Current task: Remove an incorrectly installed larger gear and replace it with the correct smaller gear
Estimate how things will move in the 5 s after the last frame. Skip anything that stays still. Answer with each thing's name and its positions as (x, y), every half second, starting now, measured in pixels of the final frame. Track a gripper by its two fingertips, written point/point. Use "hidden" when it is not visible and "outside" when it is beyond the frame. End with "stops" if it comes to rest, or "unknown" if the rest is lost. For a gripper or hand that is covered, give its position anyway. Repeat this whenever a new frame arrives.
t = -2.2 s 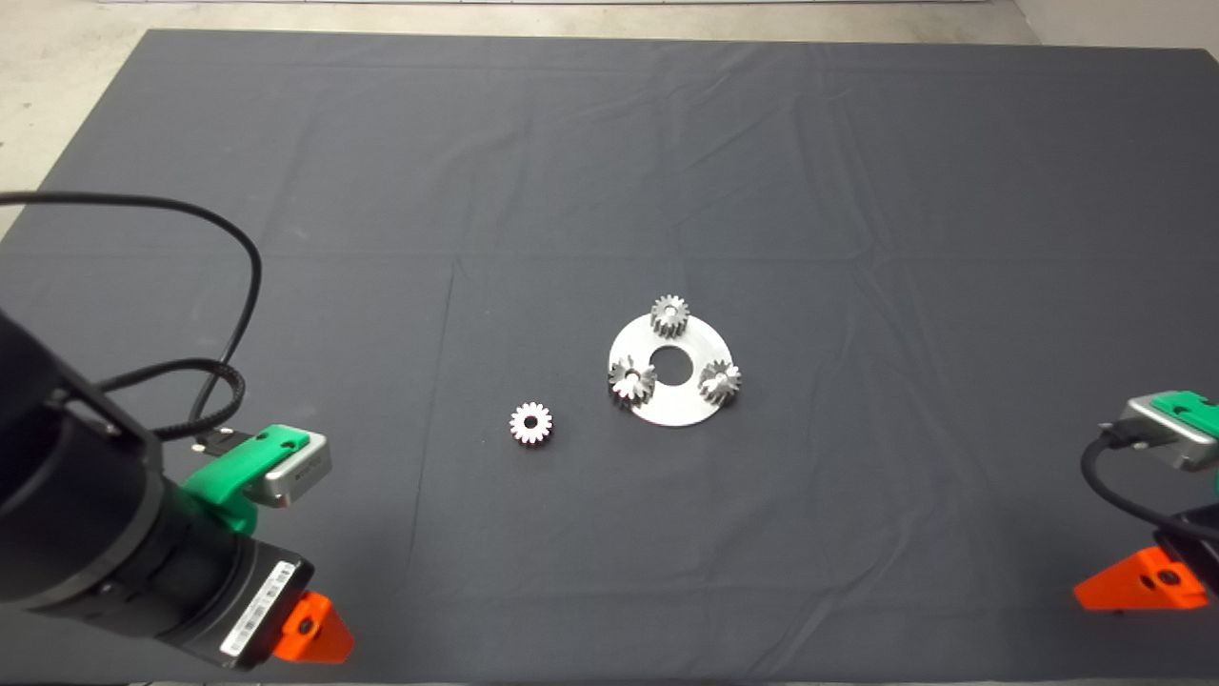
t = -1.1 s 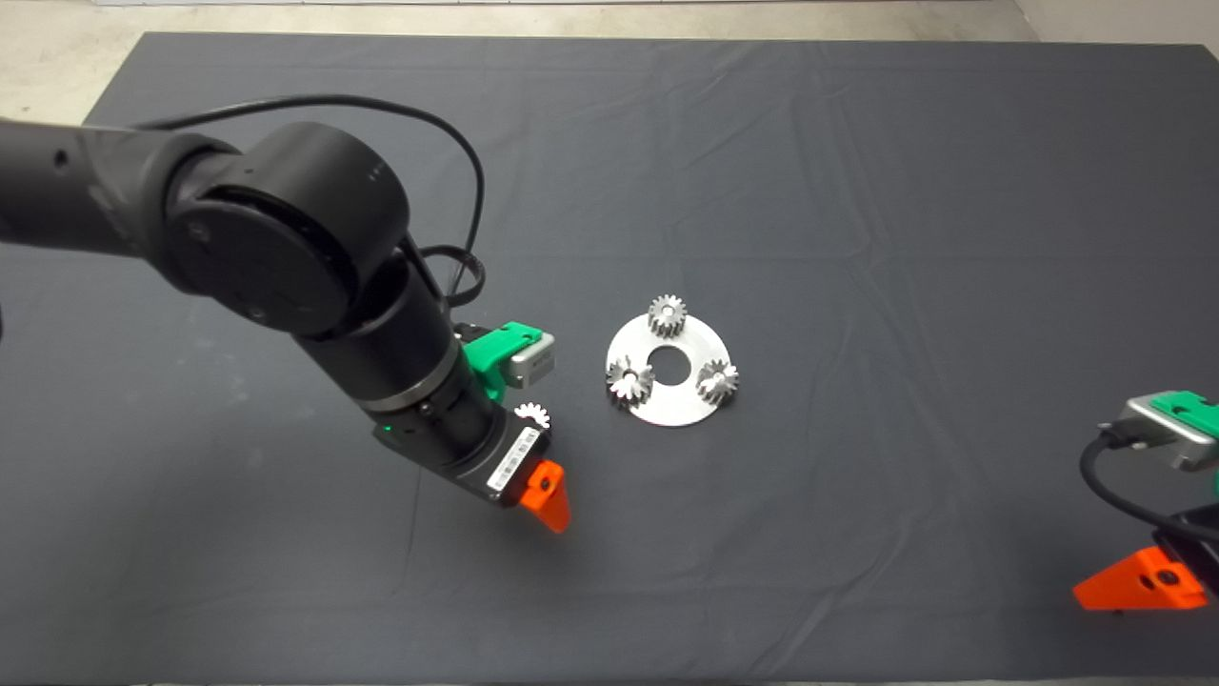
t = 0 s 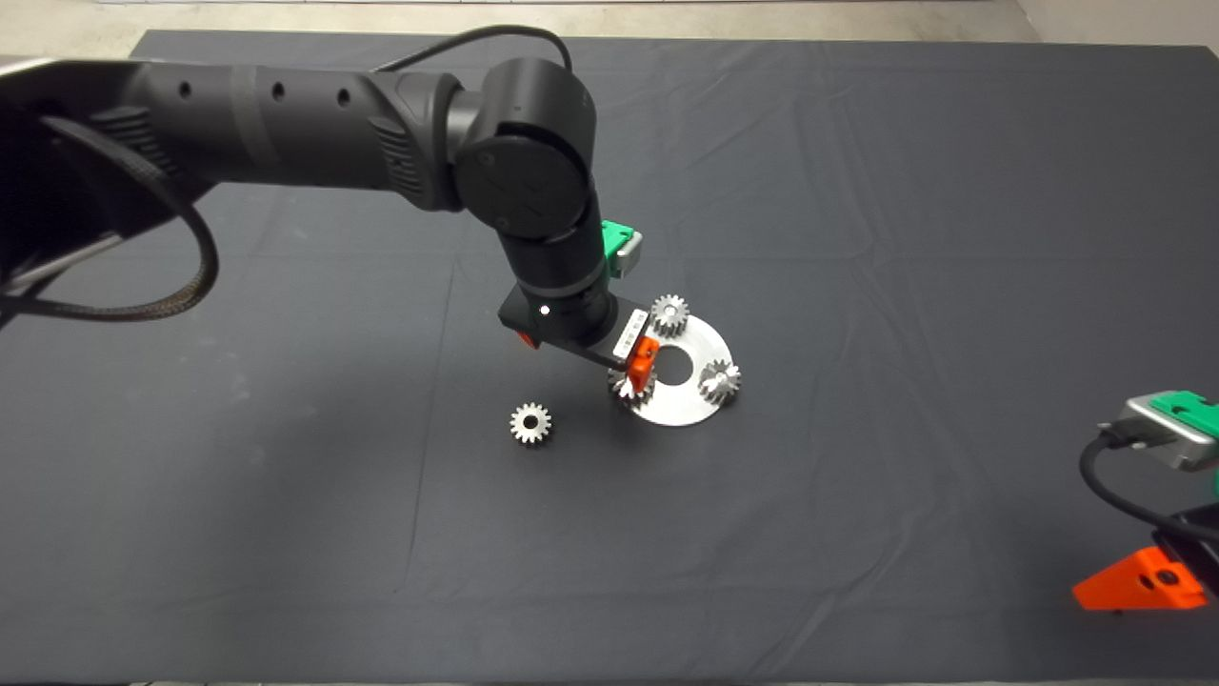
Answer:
robot's left gripper: (546, 350)/(634, 382) (568, 360)/(655, 398) (589, 378)/(673, 413) (606, 381)/(688, 410) (597, 376)/(676, 400) (593, 375)/(669, 398) (600, 377)/(671, 398) (618, 379)/(682, 399) (619, 380)/(675, 397) stops

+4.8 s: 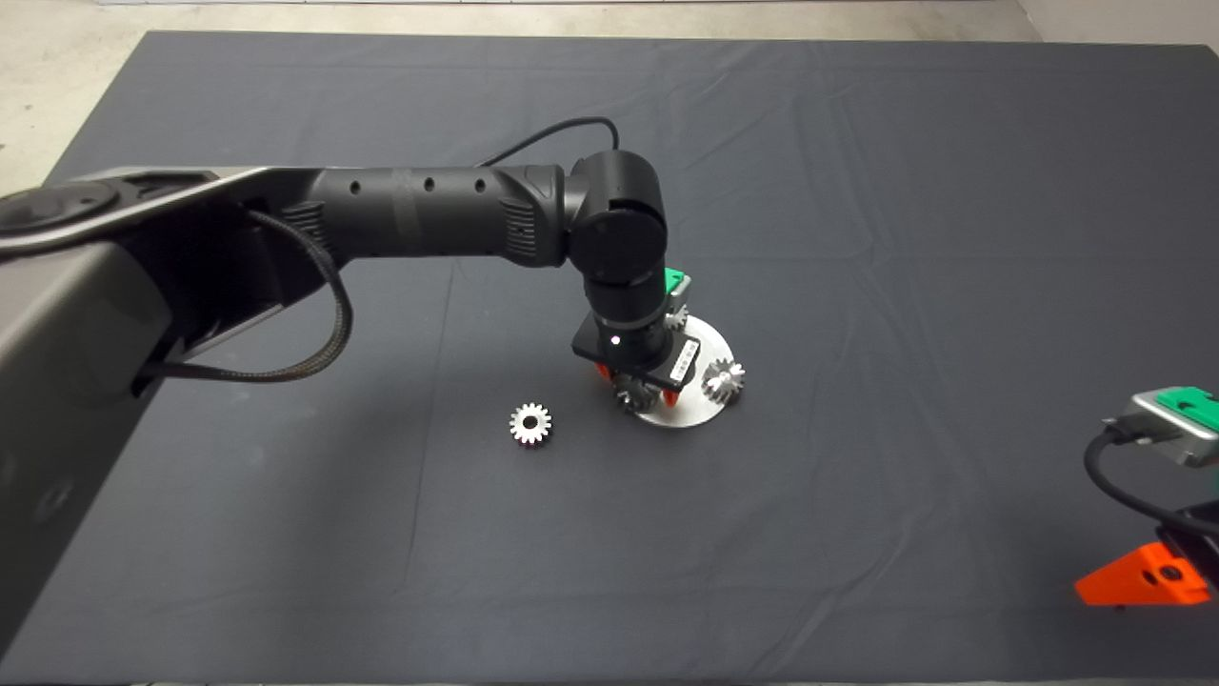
larger steel gear: (636, 387) (638, 389) (638, 389) (638, 389) (638, 389) (638, 389) (638, 389) (638, 389) (634, 375) (616, 351) (554, 332)
robot's left gripper: (623, 383)/(671, 400) (626, 384)/(666, 397) (627, 382)/(663, 395) (628, 382)/(662, 395) (626, 381)/(659, 394) (627, 382)/(657, 394) (627, 383)/(657, 395) (628, 384)/(655, 394) (625, 357)/(651, 368) (620, 343)/(646, 354) (532, 317)/(557, 326)

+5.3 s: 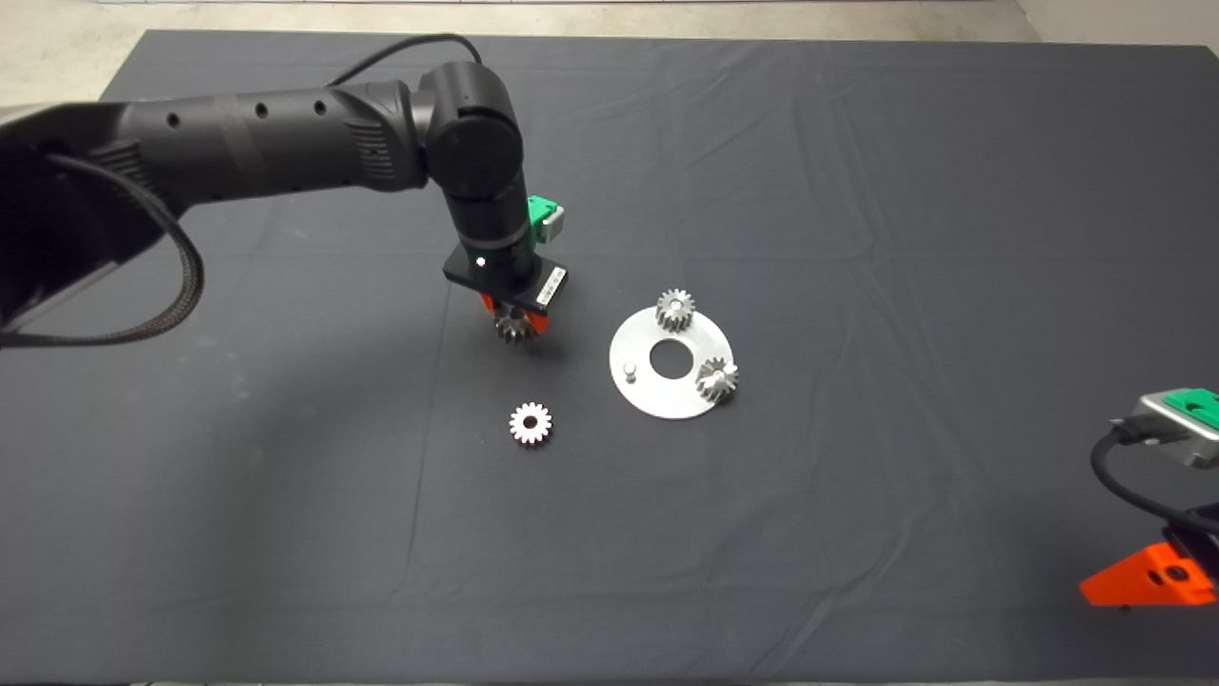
larger steel gear: (512, 320) (511, 332) (510, 343) (510, 351) (513, 353) (514, 353) (514, 353) (514, 353) hidden (514, 353) hidden
robot's left gripper: (510, 317)/(535, 325) (503, 334)/(527, 341) (502, 337)/(528, 346) (501, 345)/(533, 358) (492, 330)/(532, 347) (424, 339)/(478, 352) (442, 408)/(512, 420) (466, 410)/(539, 412) (502, 417)/(572, 415) (507, 414)/(576, 412) (504, 431)/(572, 431)

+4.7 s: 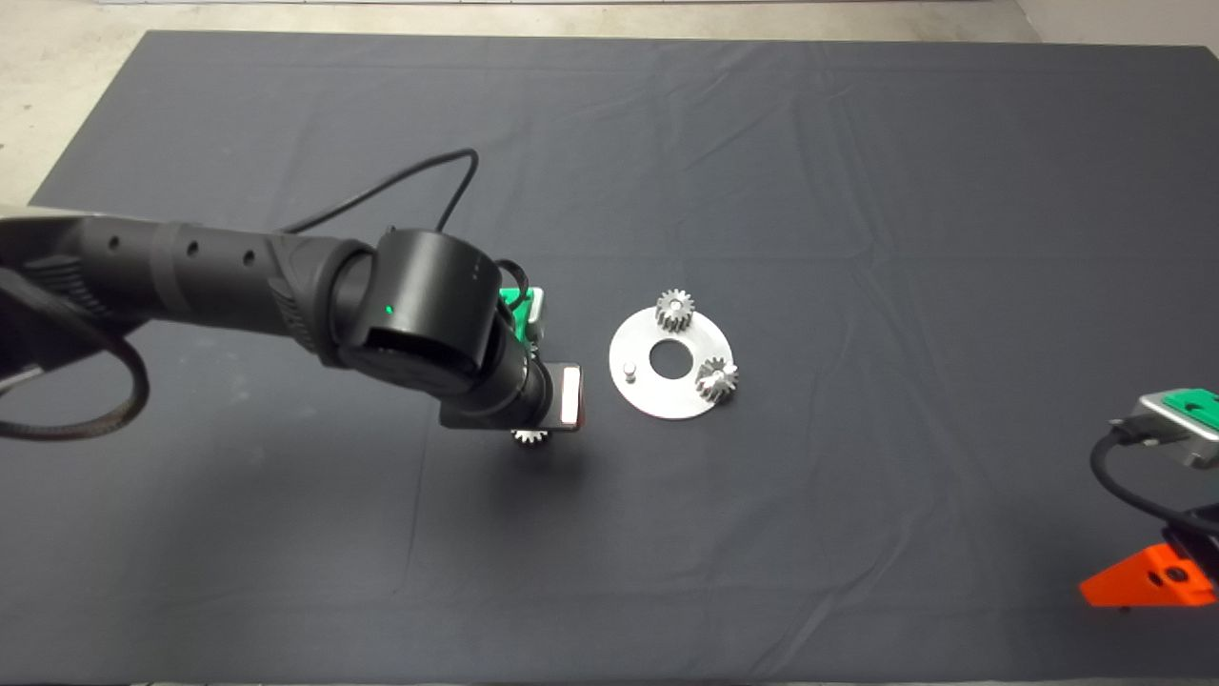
robot's left gripper: (507, 421)/(576, 419) (503, 441)/(571, 446) (503, 442)/(566, 461) (490, 429)/(551, 444) (484, 418)/(544, 431) (487, 417)/(547, 430) (491, 417)/(547, 429) (512, 418)/(560, 429) (512, 415)/(551, 424) stops

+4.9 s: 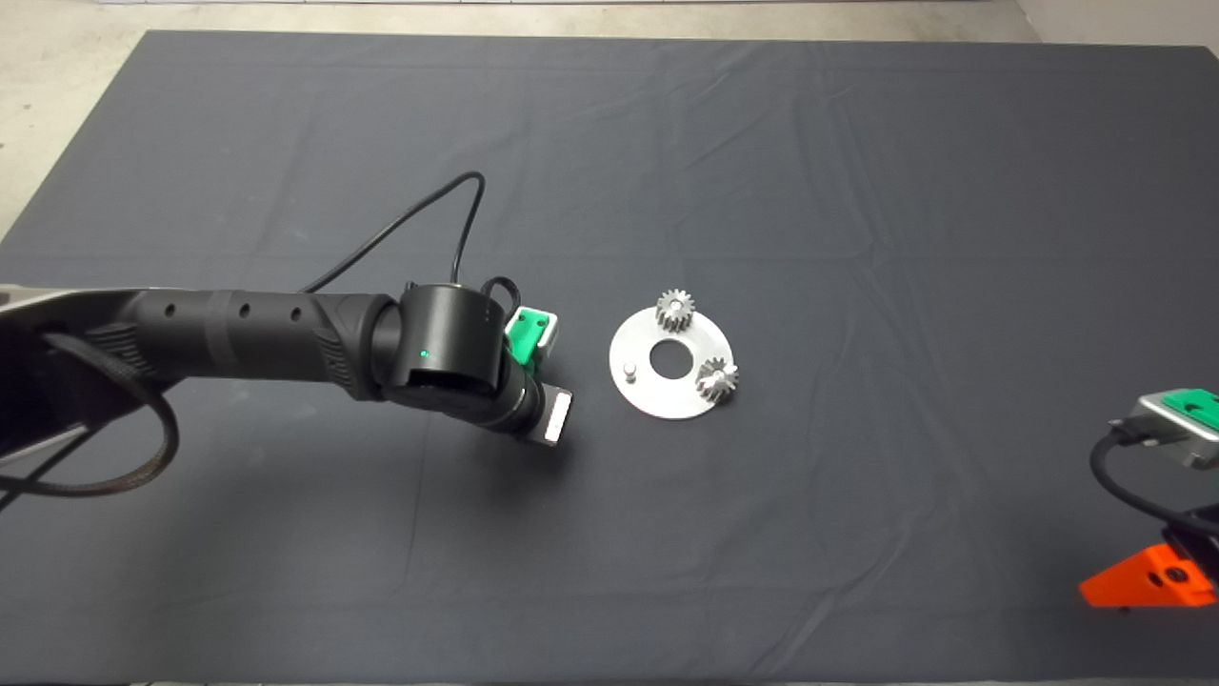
smaller steel gear: hidden hidden hidden (613, 389) (615, 369) (616, 352) (617, 333) stops
robot's left gripper: (517, 416)/(547, 423) (524, 420)/(552, 428) (620, 456)/(651, 469) (606, 387)/(636, 396) (612, 365)/(641, 373) (613, 360)/(642, 369) (612, 325)/(641, 333) stops

